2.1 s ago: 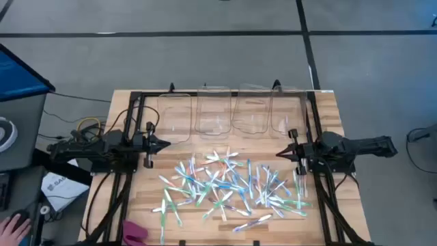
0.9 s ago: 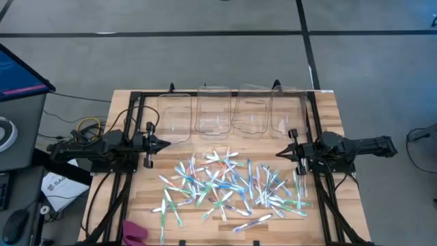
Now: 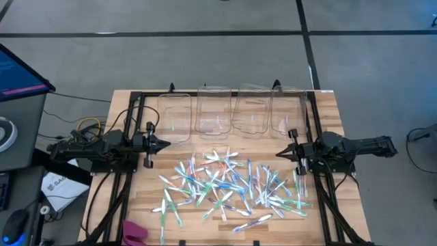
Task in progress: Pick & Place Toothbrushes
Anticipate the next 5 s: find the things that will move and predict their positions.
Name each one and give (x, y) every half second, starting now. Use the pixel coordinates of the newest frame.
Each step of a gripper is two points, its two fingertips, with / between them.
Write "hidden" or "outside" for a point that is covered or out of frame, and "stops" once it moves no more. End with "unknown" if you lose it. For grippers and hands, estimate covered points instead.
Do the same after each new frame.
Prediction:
robot's left gripper: (171, 144)/(171, 144) (171, 144)/(171, 144) (171, 144)/(171, 144) (171, 144)/(171, 144) (170, 142)/(170, 143) (172, 143)/(172, 144) (176, 139)/(176, 147) (176, 137)/(176, 147) (176, 137)/(175, 146) (175, 136)/(175, 146) (179, 138)/(179, 147)
robot's right gripper: (275, 155)/(275, 155) (275, 155)/(275, 155) (275, 155)/(275, 155) (275, 155)/(275, 155) (275, 155)/(275, 155) (276, 154)/(276, 154) (279, 150)/(279, 150) (280, 153)/(280, 153) (279, 156)/(277, 148) (263, 153)/(262, 144) (247, 158)/(248, 152)

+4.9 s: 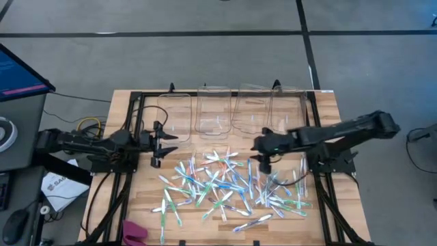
green and white toothbrush: (225, 161) (225, 161) (225, 161) (225, 161) (225, 160) (227, 160) (231, 156) (237, 149) (245, 126) (253, 99) (255, 100)
robot's right gripper: (249, 157)/(250, 150) (243, 161)/(244, 156) (239, 167)/(241, 161) (238, 169)/(240, 159) (239, 167)/(240, 159) (242, 163)/(242, 162) (248, 164)/(248, 162) (259, 156)/(259, 154) (260, 135)/(261, 133) (268, 115)/(270, 114) (266, 113)/(268, 112)

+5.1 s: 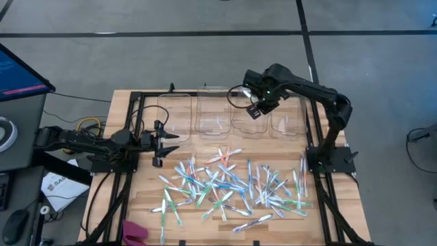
green and white toothbrush: (255, 102) (255, 108) (254, 113) (253, 117) stops
robot's left gripper: (180, 137)/(180, 146) (180, 137)/(180, 146) (180, 137)/(180, 146) (180, 137)/(180, 146) (180, 137)/(180, 146) (179, 137)/(179, 146) (179, 137)/(179, 146) (179, 137)/(179, 146) (179, 141)/(178, 150) (179, 143)/(178, 153) (191, 143)/(190, 152)
robot's right gripper: (265, 113)/(267, 113) (263, 117)/(265, 115) (261, 120)/(267, 114) (265, 124)/(271, 116) (274, 126)/(280, 116) (273, 128)/(279, 117) (274, 128)/(279, 117) (277, 132)/(282, 121) (279, 150)/(282, 138) (266, 174)/(265, 163) (264, 165)/(264, 154)

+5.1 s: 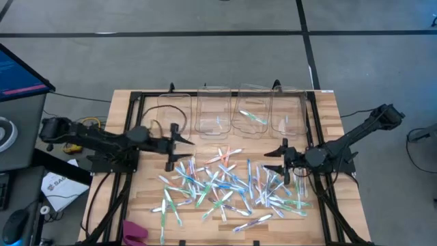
robot's left gripper: (196, 147)/(195, 157) (201, 166)/(198, 174) (193, 182)/(188, 189) (192, 179)/(186, 189) (190, 171)/(185, 183) (186, 171)/(182, 181) (185, 168)/(182, 178) stops
robot's right gripper: (264, 166)/(264, 156) (263, 171)/(263, 161) (263, 171)/(263, 161) (263, 174)/(263, 165) (257, 169)/(258, 161) stops

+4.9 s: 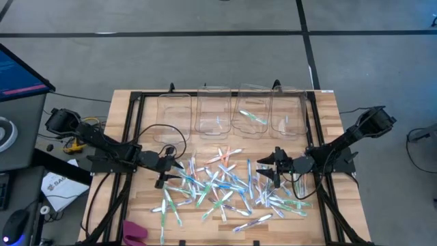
blue and white toothbrush: (190, 178) (191, 179) (191, 179) (194, 178) (195, 178) (196, 177) (198, 176) (203, 174) (199, 148) (184, 119) (178, 113)
robot's left gripper: (183, 169)/(181, 178) (183, 170)/(181, 178) (183, 171)/(181, 178) (183, 172)/(181, 177) (183, 173)/(182, 175) (186, 173)/(185, 175) (187, 172)/(187, 173) (194, 170)/(194, 170) (191, 145)/(191, 146) (172, 124)/(172, 124) (168, 119)/(168, 119)

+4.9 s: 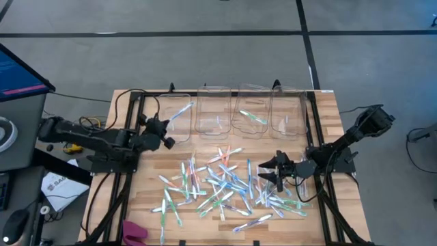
blue and white toothbrush: (178, 113) (176, 113) (177, 116) (177, 116) (177, 117) (178, 118) (178, 118) (178, 122) stops
robot's left gripper: (169, 120)/(169, 120) (169, 120)/(169, 120) (170, 122)/(170, 122) (168, 121)/(168, 121) (168, 122)/(168, 122) (169, 123)/(169, 123) (169, 124)/(169, 124) (168, 123)/(170, 126) (168, 122)/(172, 126) (173, 123)/(176, 127) (179, 128)/(182, 132)
robot's right gripper: (258, 175)/(259, 166) (258, 174)/(259, 166) (258, 174)/(259, 166) (258, 174)/(259, 166) (258, 174)/(259, 166) (258, 174)/(259, 166) (258, 174)/(259, 166) (258, 175)/(259, 167) (258, 176)/(258, 168) (258, 192)/(256, 181) (263, 187)/(264, 181)

